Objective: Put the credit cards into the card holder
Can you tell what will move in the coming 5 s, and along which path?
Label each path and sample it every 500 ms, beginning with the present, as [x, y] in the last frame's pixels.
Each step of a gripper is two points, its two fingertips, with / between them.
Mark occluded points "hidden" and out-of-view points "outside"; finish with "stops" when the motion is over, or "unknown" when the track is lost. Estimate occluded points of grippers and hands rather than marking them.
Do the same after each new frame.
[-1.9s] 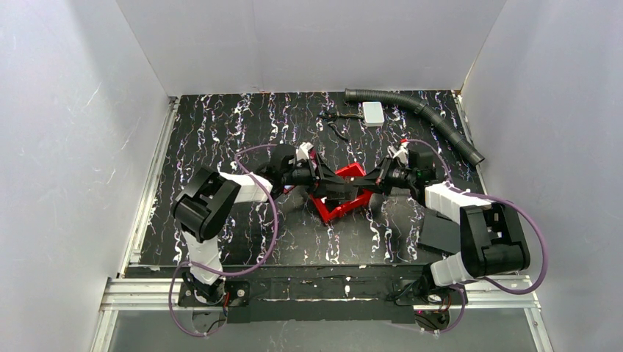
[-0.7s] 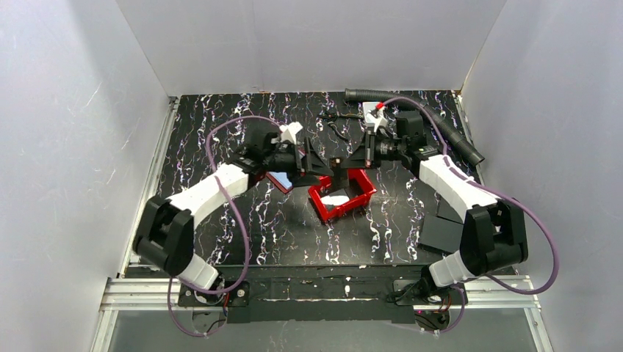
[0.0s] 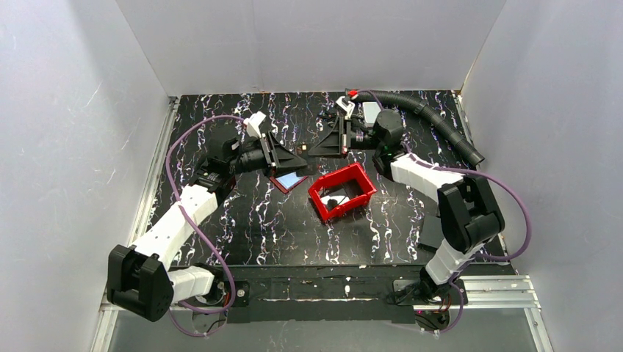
black credit card: [308, 160] [303, 159] [297, 164] [285, 169] [286, 176] [289, 175] stops
robot's left gripper: [304, 165]/[306, 163] [297, 163]/[299, 160] [291, 162]/[291, 162] [280, 166]/[280, 166] [284, 175]/[284, 175] [287, 172]/[287, 172] stops

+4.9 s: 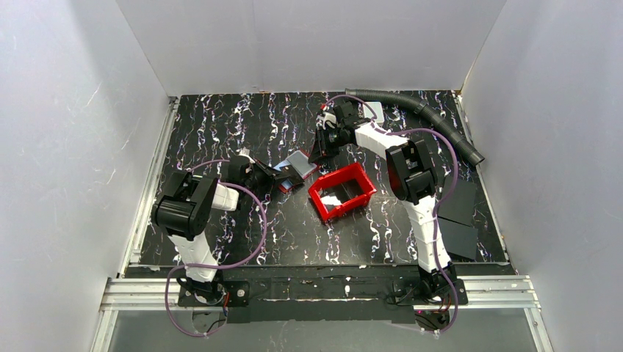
black credit card: [293, 177] [290, 178] [288, 179] [285, 180] [280, 179] [277, 177] [279, 177] stops
robot's left gripper: [290, 175]/[290, 175] [290, 178]/[290, 178] [291, 176]/[291, 176] [283, 179]/[283, 179] [273, 170]/[273, 170] [277, 178]/[277, 178] [279, 175]/[279, 175] [279, 180]/[279, 180] [279, 183]/[279, 183] [280, 183]/[280, 183] [280, 178]/[280, 178]

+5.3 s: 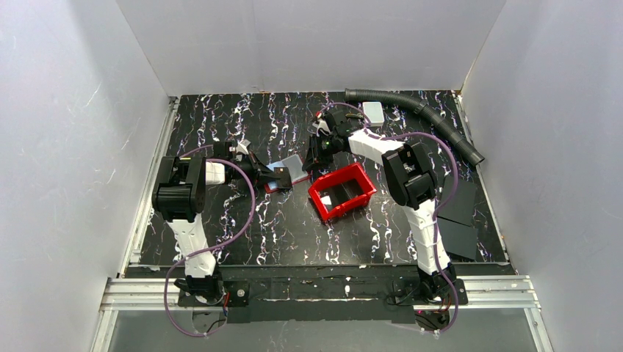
robot's left gripper: [281, 178]/[281, 178] [280, 174]/[280, 174] [281, 171]/[281, 171] [285, 170]/[285, 170] [285, 171]/[285, 171] [283, 171]/[283, 171] [283, 172]/[283, 172] [282, 171]/[282, 171] [284, 172]/[285, 170] [283, 179]/[293, 168] [274, 184]/[289, 173]

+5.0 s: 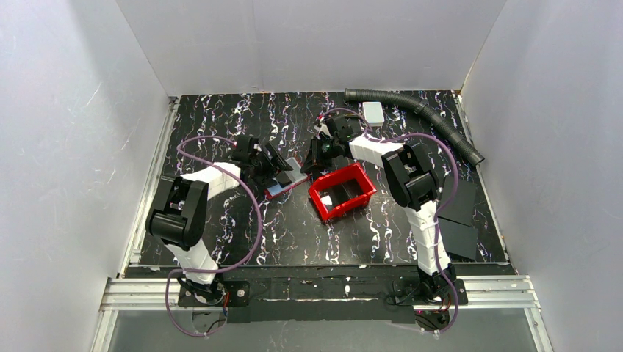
black credit card: [284, 176] [283, 177] [290, 175] [297, 174] [302, 173] [306, 171] stops
robot's left gripper: [277, 181]/[291, 169] [277, 182]/[290, 172] [286, 175]/[297, 168] [289, 174]/[299, 167] [294, 174]/[305, 166] [298, 173]/[310, 163] [278, 175]/[296, 164] stops
robot's right gripper: [302, 169]/[303, 170] [301, 170]/[303, 170] [301, 170]/[302, 171] [302, 169]/[303, 170] [304, 166]/[308, 168] [303, 169]/[308, 173] [316, 148]/[338, 149] [330, 179]/[347, 173] [333, 190]/[348, 185] [330, 195]/[344, 190] [328, 196]/[343, 190]

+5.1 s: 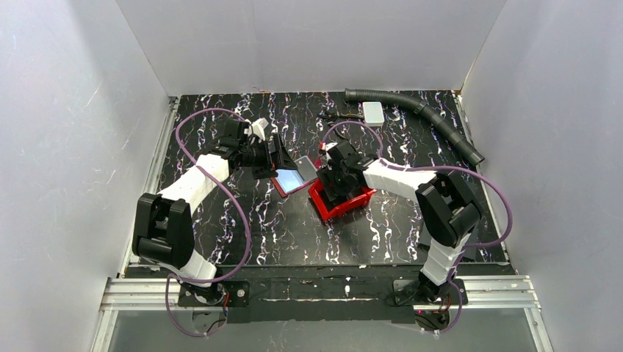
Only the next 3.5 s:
robot's left gripper: [279, 173]/[297, 168] [279, 173]/[297, 168] [279, 173]/[296, 168] [279, 173]/[296, 168] [279, 173]/[296, 168] [279, 173]/[296, 168] [280, 173]/[297, 168] [301, 200]/[312, 193]

